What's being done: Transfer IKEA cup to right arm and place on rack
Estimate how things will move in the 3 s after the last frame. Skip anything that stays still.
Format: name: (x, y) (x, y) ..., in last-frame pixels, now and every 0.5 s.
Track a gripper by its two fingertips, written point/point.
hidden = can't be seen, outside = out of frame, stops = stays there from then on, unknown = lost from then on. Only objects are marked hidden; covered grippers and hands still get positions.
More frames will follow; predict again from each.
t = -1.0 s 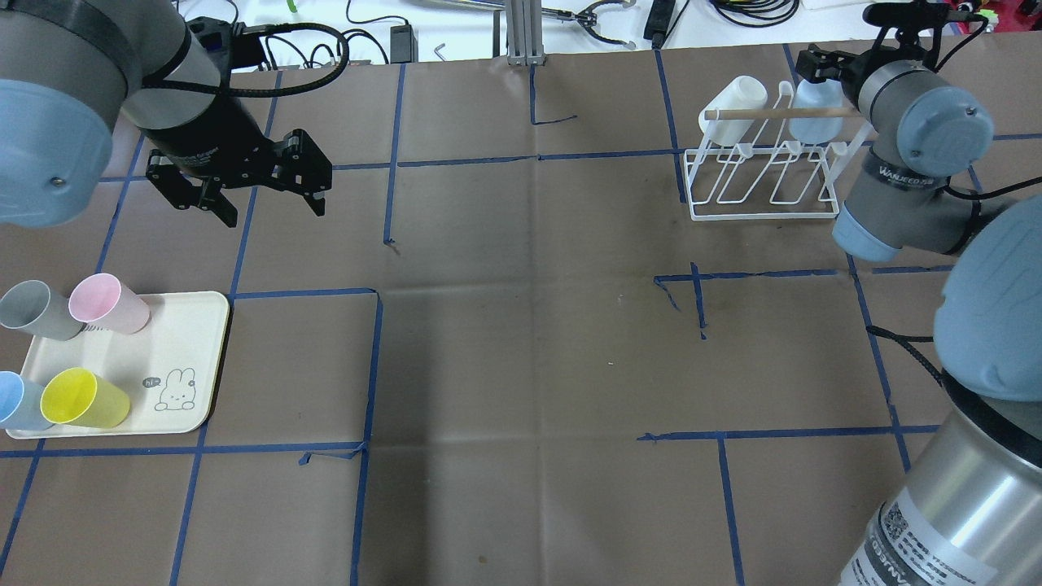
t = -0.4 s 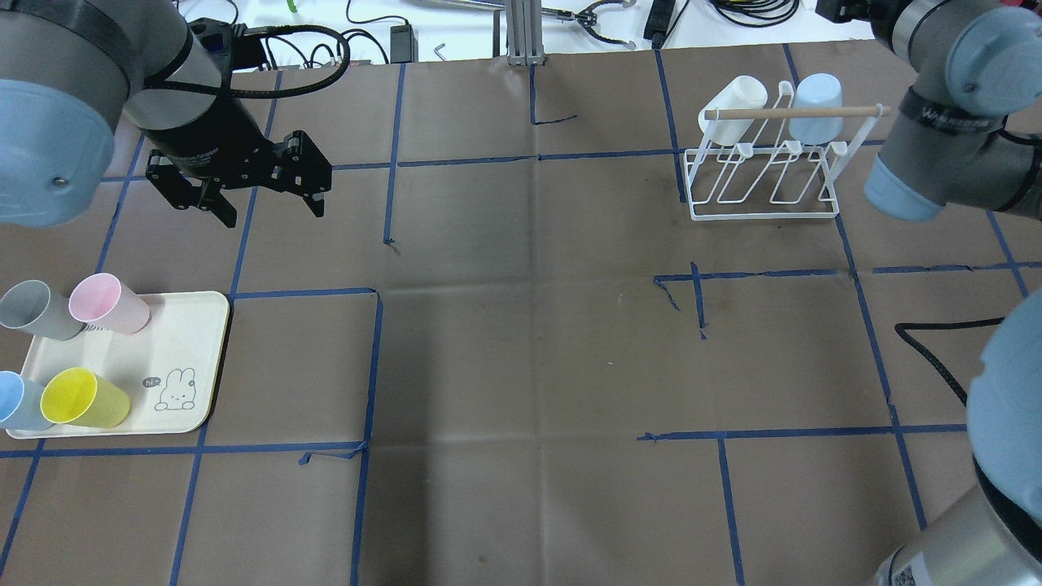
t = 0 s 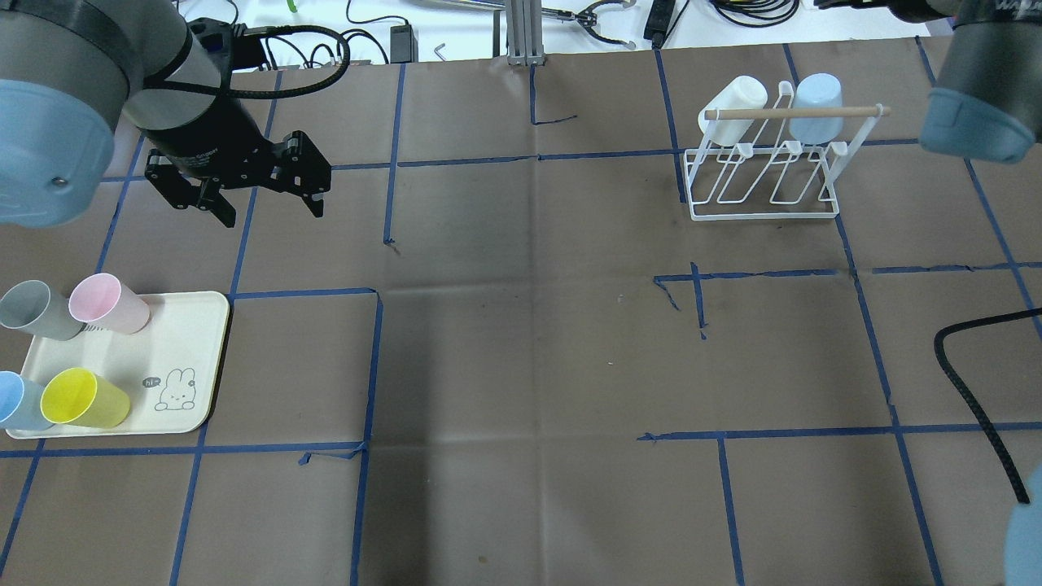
robot's right gripper: outside/(897, 3) (779, 62)/(855, 63) (747, 159)/(831, 161) (712, 190)/(800, 190) (696, 199)/(784, 198) stops

